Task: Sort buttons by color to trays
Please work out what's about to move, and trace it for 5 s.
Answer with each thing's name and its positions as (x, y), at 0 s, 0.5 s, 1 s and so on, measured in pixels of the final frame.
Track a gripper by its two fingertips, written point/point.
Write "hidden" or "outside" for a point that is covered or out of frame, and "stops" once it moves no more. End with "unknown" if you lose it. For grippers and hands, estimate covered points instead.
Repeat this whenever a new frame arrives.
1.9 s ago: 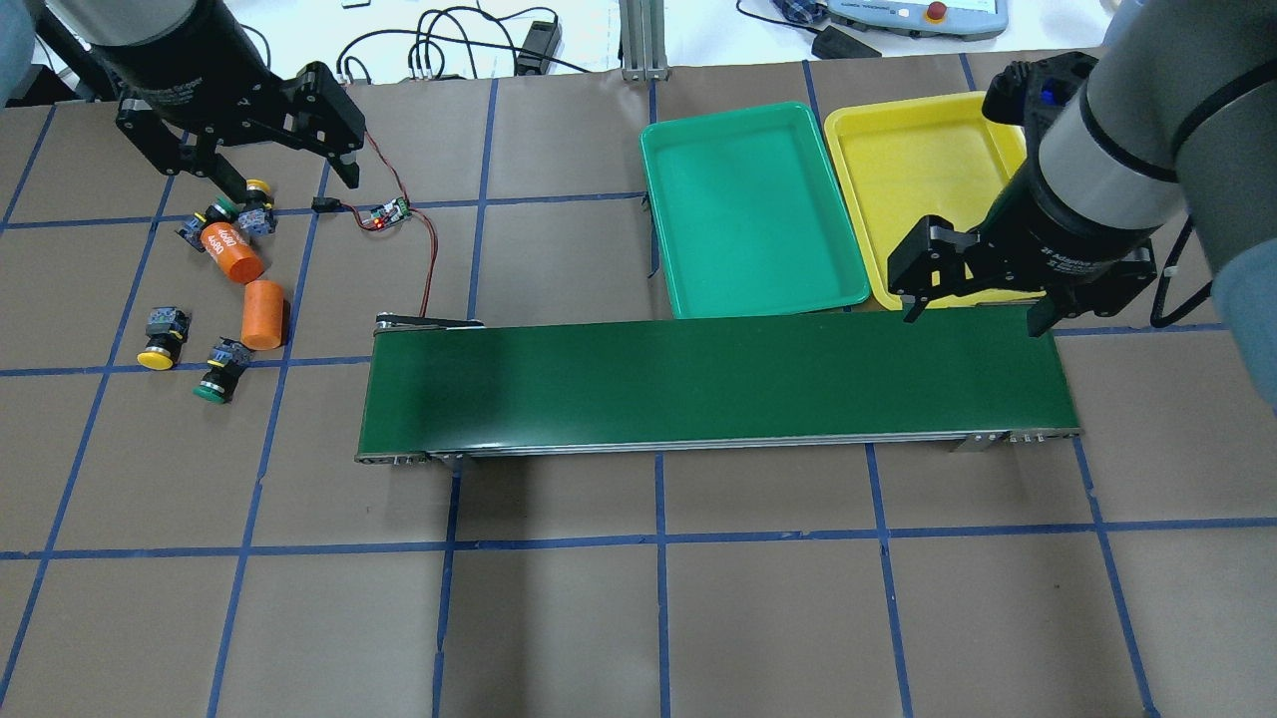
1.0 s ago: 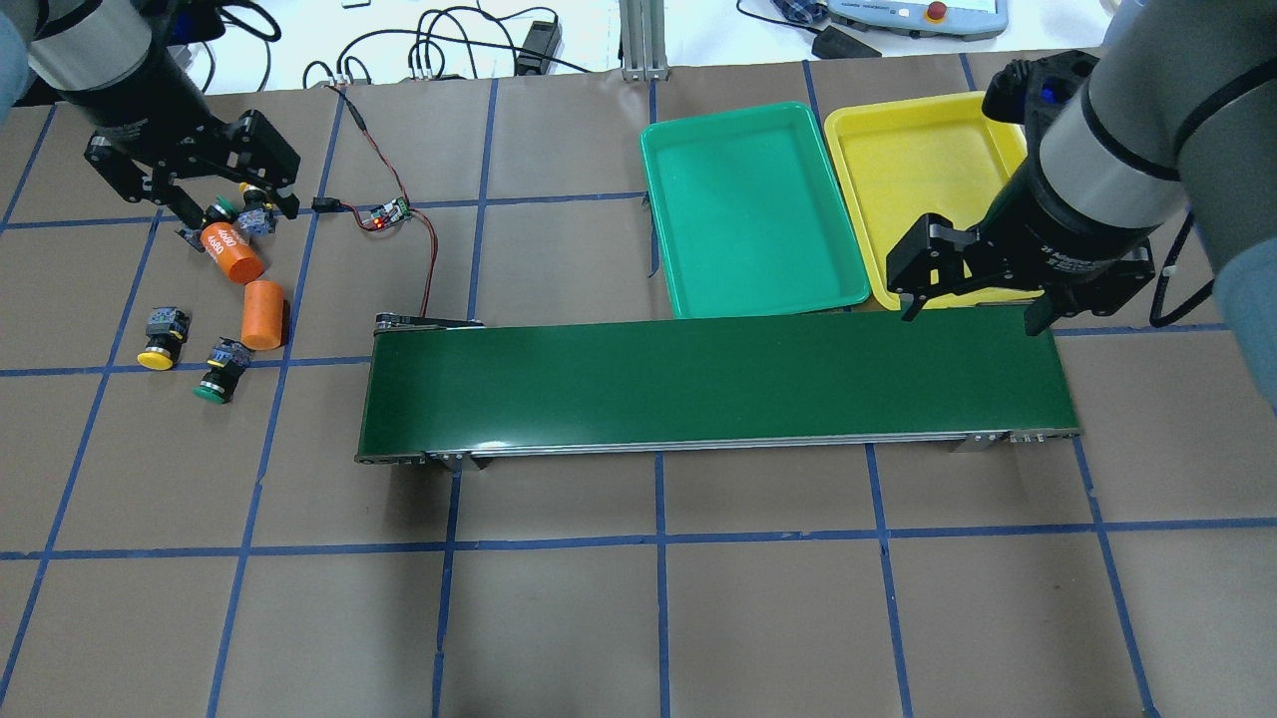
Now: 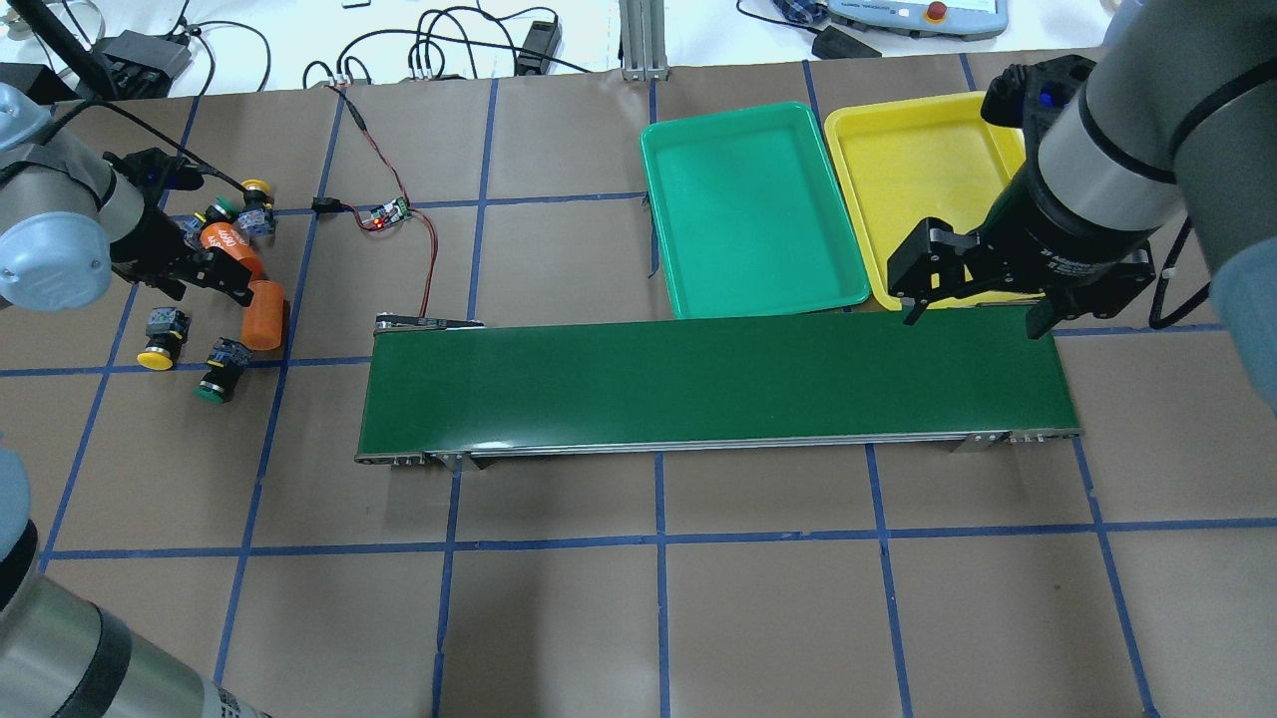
plain orange cylinder: (263, 313) (258, 315) (259, 307) (282, 304) (351, 338) (405, 356) (431, 375) (451, 389) (468, 387) (485, 384) (502, 382)
robot's left gripper: (185, 294)/(247, 299) (216, 313)/(276, 313) (242, 320)/(279, 318) (279, 303)/(308, 314) (347, 338)/(360, 368) (413, 350)/(414, 386) (425, 369)/(426, 407) (422, 344)/(429, 411) (339, 255)/(366, 318) (198, 224)/(244, 265) (175, 240)/(233, 254)
robot's right gripper: (910, 313)/(1024, 326) (911, 315)/(1024, 328) (914, 317)/(1027, 327) (922, 322)/(1034, 331) (932, 321)/(1043, 329) (936, 322)/(1047, 330) (936, 321)/(1048, 328) stops

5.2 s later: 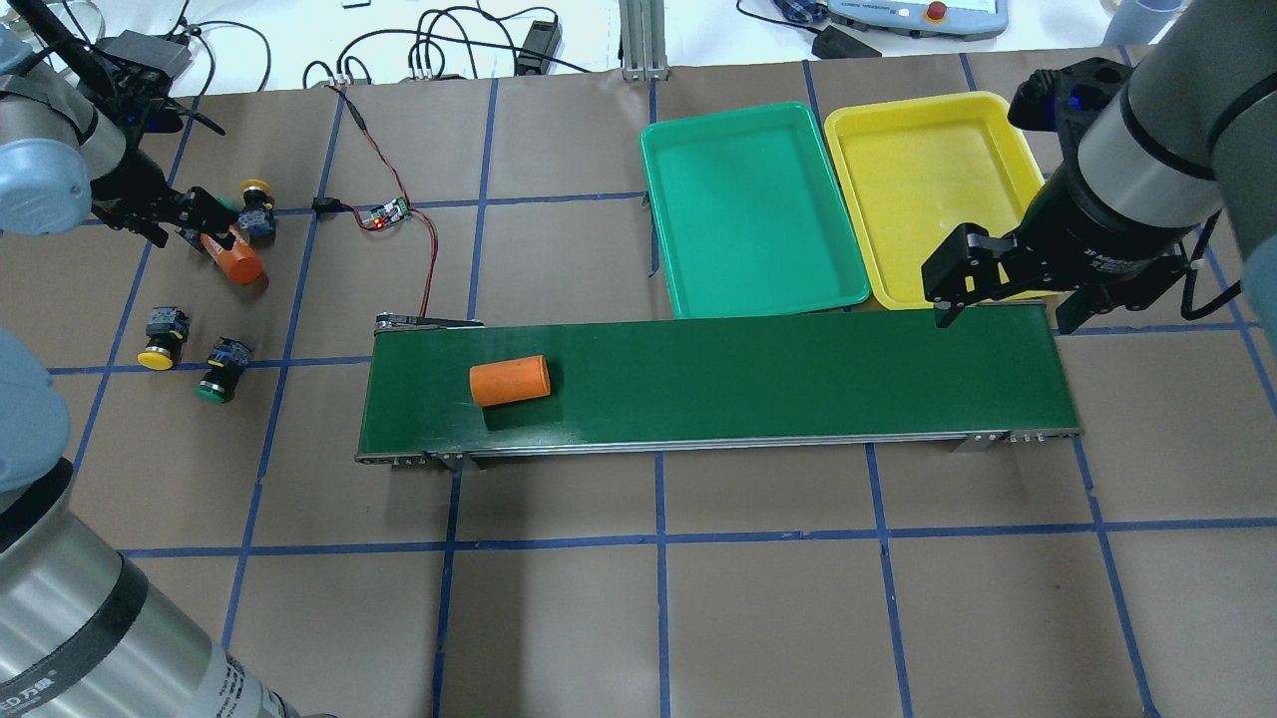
plain orange cylinder: (509, 381) (527, 379) (545, 379) (562, 379) (580, 378) (600, 376) (622, 375) (642, 374) (660, 374) (679, 373) (696, 371)
orange cylinder with white print: (231, 251) (231, 251) (235, 250) (240, 248) (239, 264) (291, 288) (378, 312) (421, 335) (446, 356) (469, 373) (485, 371)
robot's left gripper: (167, 242)/(230, 244) (172, 248)/(233, 221) (202, 274)/(256, 237) (236, 261)/(263, 241) (233, 281)/(266, 266) (281, 302)/(314, 304) (373, 304)/(395, 327) (437, 347)/(442, 383) (449, 364)/(449, 402) (433, 294)/(436, 368) (318, 215)/(331, 284)
robot's right gripper: (943, 316)/(1055, 322) (940, 317)/(1051, 324) (939, 317)/(1051, 324) (940, 319)/(1051, 325) (937, 319)/(1048, 327) (938, 319)/(1048, 326) (929, 315)/(1041, 325) (917, 335)/(1030, 344) (905, 339)/(1018, 343) (916, 341)/(1029, 345) (928, 343)/(1044, 347)

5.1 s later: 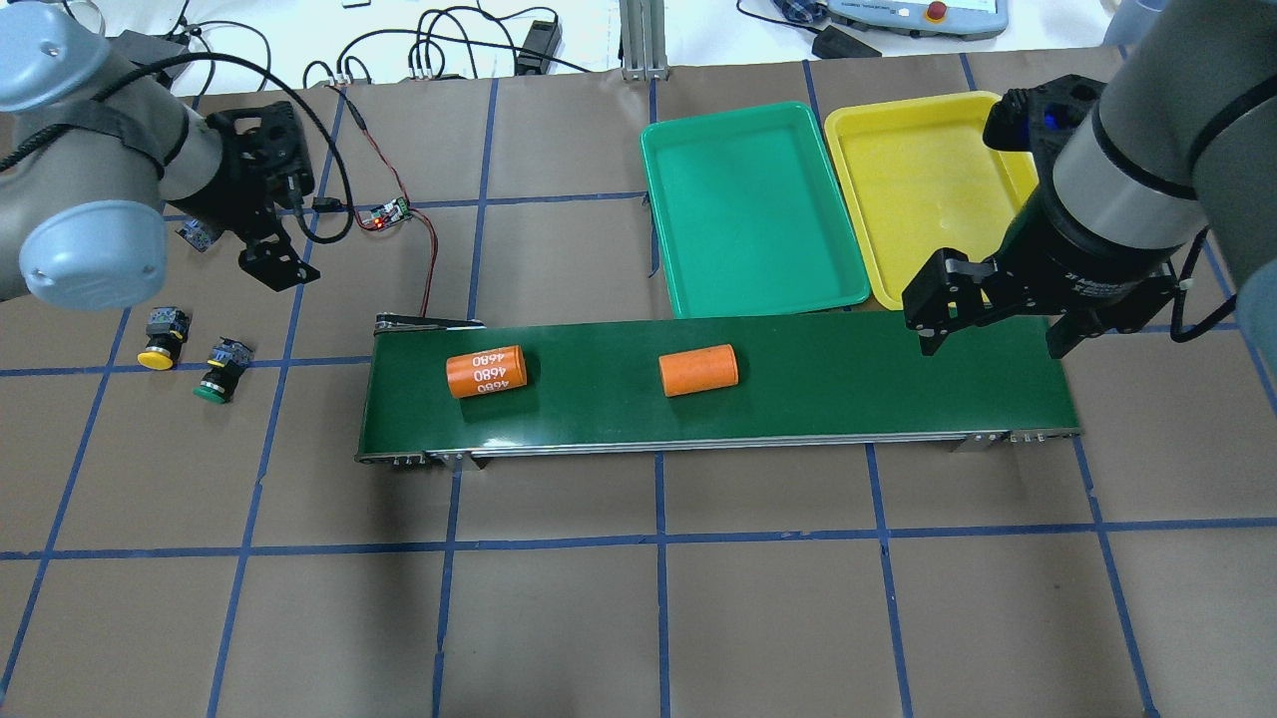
plain orange cylinder: (698, 371) (714, 369) (732, 368) (750, 367) (771, 367) (792, 366) (810, 365) (830, 363) (850, 363) (869, 362) (888, 361)
orange cylinder with white print: (487, 371) (501, 373) (520, 373) (538, 373) (558, 372) (577, 371) (596, 370) (616, 369) (636, 369) (656, 368) (674, 367)
green push button: (221, 371) (221, 371) (221, 371) (221, 371) (221, 371) (220, 353) (286, 325) (401, 353) (453, 383) (479, 391) (499, 393)
robot's left gripper: (299, 209)/(315, 276) (223, 219)/(259, 262) (195, 296)/(249, 309) (214, 354)/(274, 358) (211, 377)/(258, 382) (215, 364)/(238, 367) (284, 324)/(309, 323) (402, 365)/(427, 360) (452, 390)/(478, 386) (440, 389)/(496, 378) (318, 319)/(394, 297)
robot's right gripper: (928, 343)/(1044, 347) (928, 341)/(1044, 345) (927, 343)/(1043, 346) (930, 344)/(1046, 346) (939, 347)/(1056, 348) (941, 317)/(1057, 317) (940, 321)/(1058, 320) (939, 328)/(1057, 328) (943, 354)/(1063, 354) (941, 361)/(1061, 361) (919, 360)/(1035, 363)

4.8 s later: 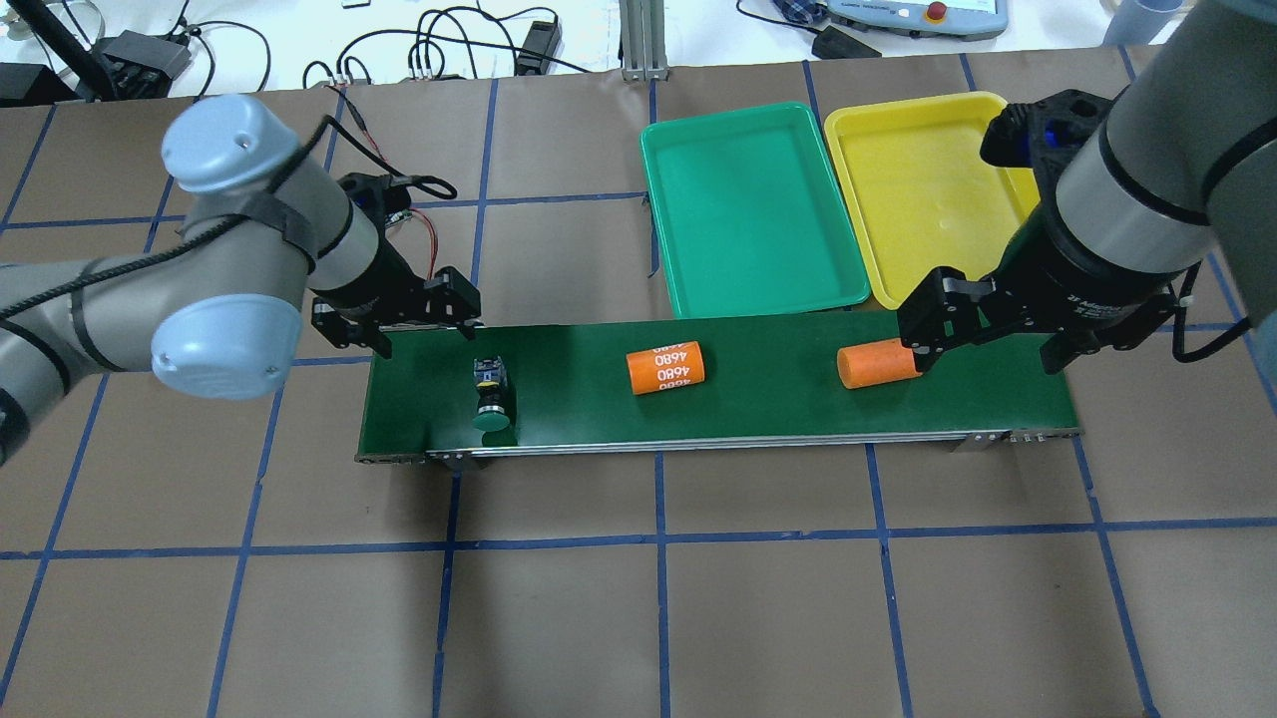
plain orange cylinder: (880, 361) (899, 361) (920, 361) (936, 361) (957, 359) (979, 357) (994, 357) (1019, 355) (1038, 352) (1055, 347) (1075, 347)
orange cylinder with white print: (666, 367) (684, 367) (704, 365) (719, 365) (738, 365) (762, 363) (776, 363) (799, 361) (818, 361) (836, 359) (852, 359)
green push button: (491, 393) (510, 393) (529, 393) (545, 391) (564, 391) (586, 391) (601, 389) (624, 389) (644, 387) (660, 387) (677, 387)
yellow push button: hidden (162, 339) (162, 339) (162, 339) (162, 339) (162, 339) (194, 346) (345, 362) (434, 386) (462, 391) (480, 391)
robot's left gripper: (393, 350)/(467, 333) (226, 301)/(299, 279) (113, 321)/(186, 302) (101, 324)/(170, 312) (129, 334)/(188, 327) (159, 341)/(187, 339) (209, 354)/(238, 350) (345, 368)/(378, 361) (431, 393)/(464, 384) (420, 372)/(477, 357) (298, 245)/(375, 230)
robot's right gripper: (923, 360)/(1040, 362) (918, 363)/(1035, 366) (919, 366)/(1036, 370) (919, 366)/(1036, 369) (917, 365)/(1033, 370) (918, 364)/(1033, 367) (904, 367)/(1015, 372) (884, 355)/(990, 362) (830, 343)/(928, 351) (771, 347)/(863, 353) (739, 354)/(828, 361)

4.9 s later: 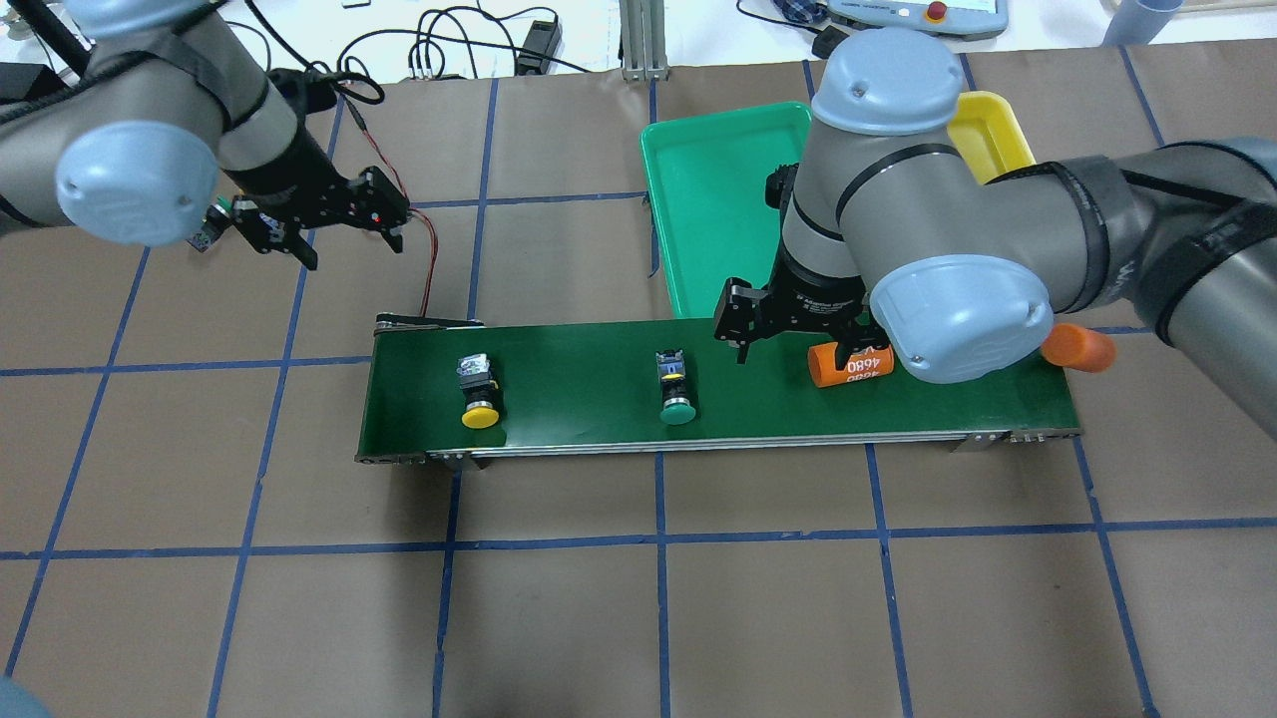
plain orange cylinder: (1075, 347) hidden hidden hidden hidden hidden hidden hidden (1219, 373) stops
orange cylinder with white print: (852, 359) hidden (892, 357) (904, 357) (926, 355) (943, 354) (961, 354) (978, 353) (997, 352) (1015, 350) (1036, 349)
green push button: (674, 387) (693, 387) (712, 385) (730, 385) (736, 383) (745, 339) (754, 290) (763, 241) (786, 234) (800, 238) (802, 243)
yellow push button: (477, 391) (497, 391) (515, 389) (531, 389) (551, 389) (568, 388) (584, 388) (601, 387) (619, 386) (638, 385) (657, 385)
yellow push button: hidden (259, 207) (259, 207) (259, 207) (259, 207) (278, 222) (300, 238) (321, 254) (388, 306) (431, 355) (450, 379)
robot's left gripper: (319, 263)/(396, 247) (221, 192)/(290, 179) (232, 196)/(292, 173) (225, 214)/(280, 186) (225, 228)/(280, 200) (244, 230)/(277, 213) (265, 225)/(293, 212) (315, 273)/(349, 263) (395, 324)/(431, 319) (425, 372)/(460, 368) (417, 396)/(476, 389)
robot's right gripper: (745, 354)/(834, 361) (704, 359)/(789, 363) (698, 373)/(779, 376) (698, 384)/(775, 387) (709, 392)/(763, 395) (734, 349)/(761, 350) (742, 266)/(769, 266) (752, 239)/(776, 239) (774, 236)/(798, 236) (794, 238)/(818, 235) (779, 235)/(842, 230)

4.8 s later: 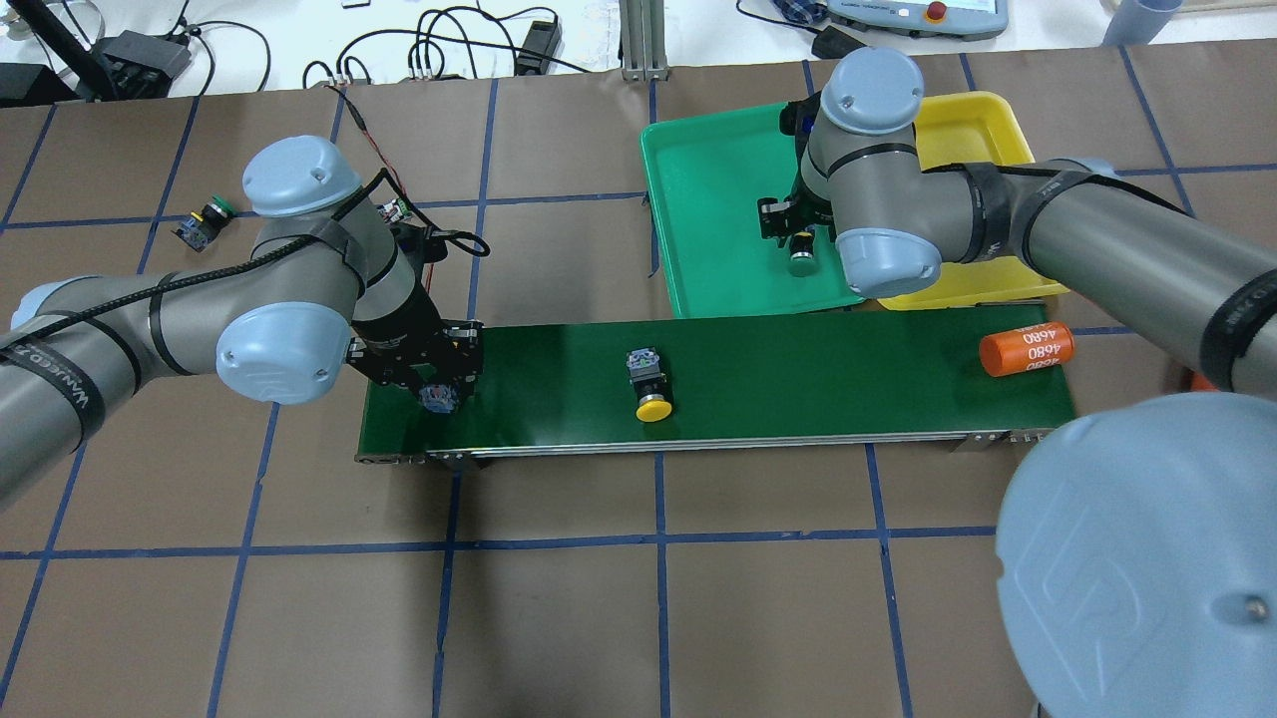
orange cylinder with white print: (1026, 349) (1051, 349) (1077, 349) (1139, 349) (1139, 349) hidden hidden hidden (1139, 349) stops
yellow push button: (648, 385) (668, 384) (687, 383) (705, 383) (722, 383) (742, 381) (769, 369) (828, 321) (888, 272) (937, 248) (978, 247)
yellow push button: (441, 379) (462, 379) (483, 379) (499, 378) (517, 377) (538, 375) (557, 375) (573, 374) (589, 373) (607, 372) (626, 372)
green push button: (205, 223) (205, 223) (205, 223) (205, 223) (205, 223) (207, 225) (228, 238) (290, 274) (353, 310) (400, 339) (433, 363)
robot's left gripper: (428, 393)/(468, 388) (395, 370)/(470, 360) (244, 253)/(320, 243) (160, 211)/(223, 218) (144, 209)/(196, 230) (170, 215)/(214, 236) (206, 240)/(222, 246) (264, 274)/(285, 275) (358, 330)/(384, 326) (401, 385)/(428, 381) (428, 386)/(463, 382)
robot's right gripper: (785, 237)/(830, 233) (782, 238)/(854, 232) (788, 286)/(871, 283) (742, 333)/(825, 334) (715, 349)/(794, 350) (702, 366)/(779, 365) (719, 372)/(770, 371) (754, 331)/(789, 330) (864, 251)/(900, 248) (951, 231)/(983, 224) (986, 233)/(1017, 226)

